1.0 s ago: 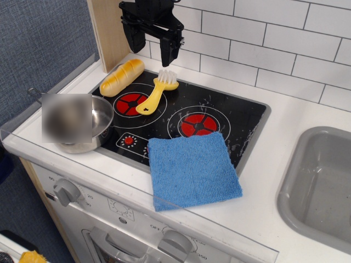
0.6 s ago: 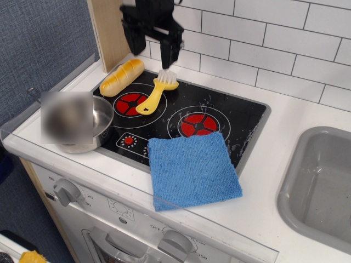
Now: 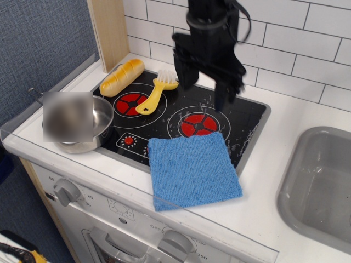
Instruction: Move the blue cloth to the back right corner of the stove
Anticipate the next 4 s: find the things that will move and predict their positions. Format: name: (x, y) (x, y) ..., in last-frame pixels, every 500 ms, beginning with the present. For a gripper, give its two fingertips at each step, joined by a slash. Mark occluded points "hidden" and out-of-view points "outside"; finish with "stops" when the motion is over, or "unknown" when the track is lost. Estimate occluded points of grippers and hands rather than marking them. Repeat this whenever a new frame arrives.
blue cloth: (192, 170) (192, 170) (192, 170) (204, 160) (239, 131) (252, 117) (249, 120) stops
black robot gripper: (186, 89)/(220, 111) (179, 128)/(215, 151) (172, 167)/(209, 191) (181, 156)/(216, 174) (225, 122)/(254, 140) (242, 104)/(265, 124) (235, 103)/(260, 125) (233, 88)/(262, 110) (214, 100)/(252, 118)

